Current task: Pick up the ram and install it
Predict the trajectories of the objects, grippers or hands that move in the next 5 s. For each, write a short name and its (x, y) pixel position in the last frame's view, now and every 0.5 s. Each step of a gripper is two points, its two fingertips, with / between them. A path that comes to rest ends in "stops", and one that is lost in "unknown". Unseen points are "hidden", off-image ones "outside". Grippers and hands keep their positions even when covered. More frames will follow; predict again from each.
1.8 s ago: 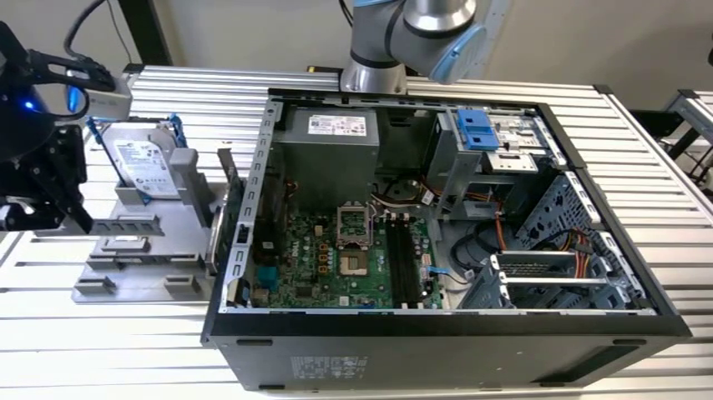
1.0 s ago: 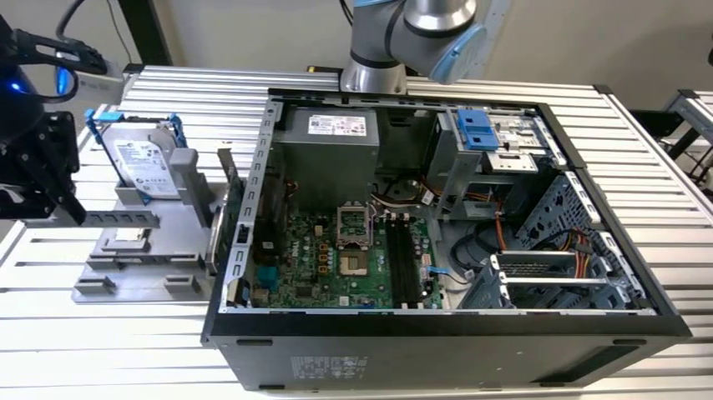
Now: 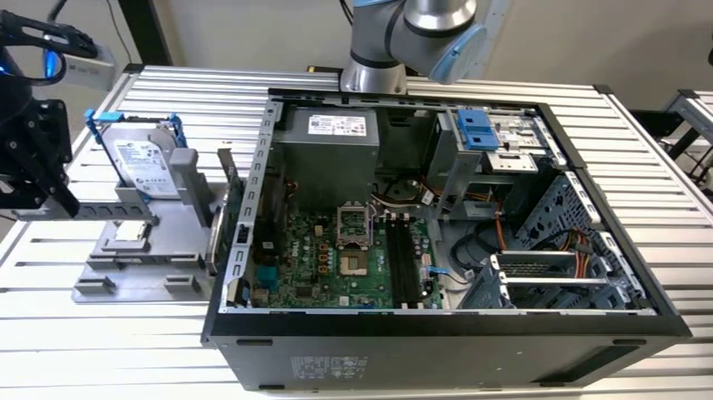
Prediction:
RAM stick: (82, 210) (76, 201) (70, 193) (65, 184) (63, 183) (71, 182) (91, 183) (112, 183) (132, 183) (156, 183) (183, 183)
gripper: (66, 211)/(66, 211) (59, 202)/(59, 202) (51, 191)/(51, 191) (44, 183)/(44, 183) (43, 182)/(43, 182) (48, 182)/(48, 182) (71, 182)/(71, 182) (97, 183)/(97, 183) (123, 183)/(123, 183) (149, 184)/(149, 184) (173, 184)/(173, 184)

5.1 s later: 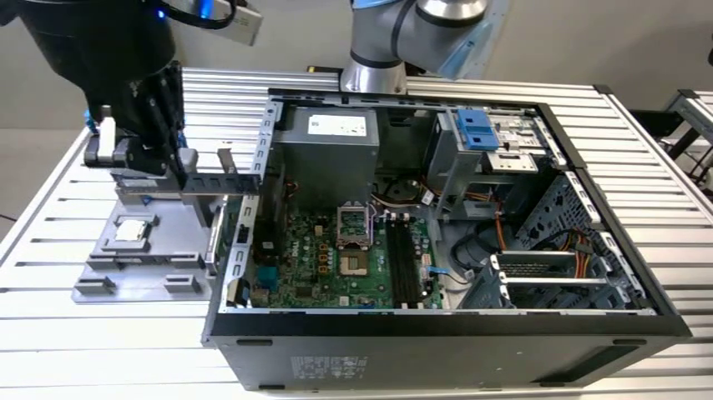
RAM stick: (188, 183) (209, 184) (236, 185) (261, 186) (285, 186) (310, 186) (334, 186) (355, 186) (375, 186) (396, 187) (409, 187)
gripper: (177, 184)/(177, 184) (200, 184)/(200, 184) (224, 185)/(224, 185) (248, 185)/(248, 185) (272, 185)/(272, 185) (297, 186)/(297, 186) (320, 186)/(320, 186) (344, 186)/(344, 186) (365, 187)/(365, 187) (380, 188)/(380, 188) (393, 188)/(393, 188)

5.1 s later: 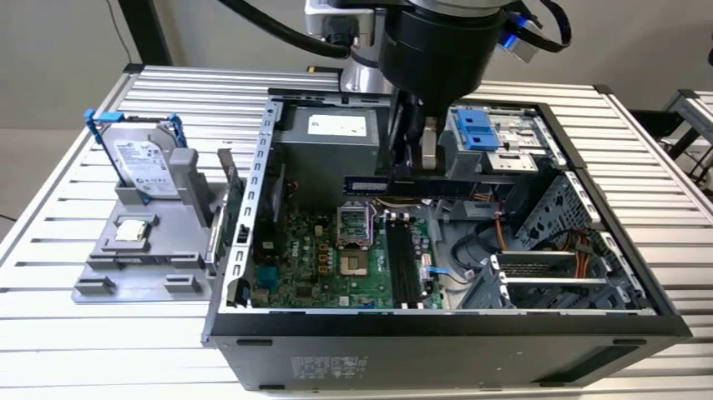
RAM stick: (411, 187) (423, 188) (429, 187) (429, 184) (427, 174) (429, 165) (430, 158) stops
gripper: (395, 189)/(395, 189) (407, 189)/(407, 189) (413, 189)/(413, 189) (412, 186)/(412, 186) (412, 176)/(412, 176) (414, 167)/(414, 167) (417, 160)/(417, 160) stops

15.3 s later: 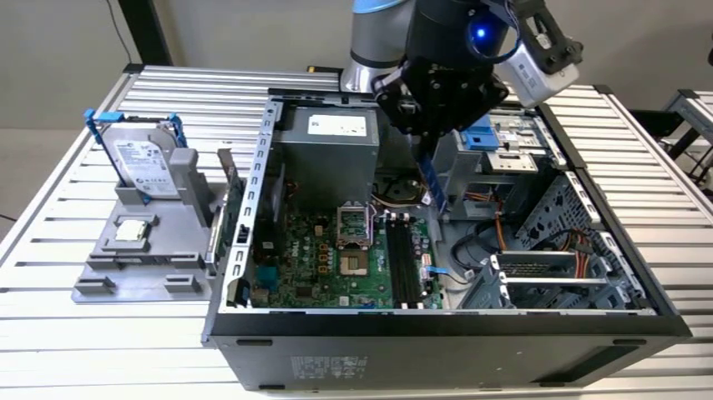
RAM stick: (427, 166) (426, 166) (427, 166) (432, 169) (437, 171) (441, 173) (443, 178) (443, 181) (443, 181) (443, 185) (442, 189)
gripper: (420, 157)/(420, 157) (420, 157)/(420, 157) (421, 157)/(421, 157) (426, 158)/(426, 158) (434, 160)/(434, 160) (438, 163)/(438, 163) (439, 168)/(439, 168) (439, 170)/(439, 170) (439, 170)/(439, 170) (438, 173)/(438, 173) (437, 178)/(437, 178)

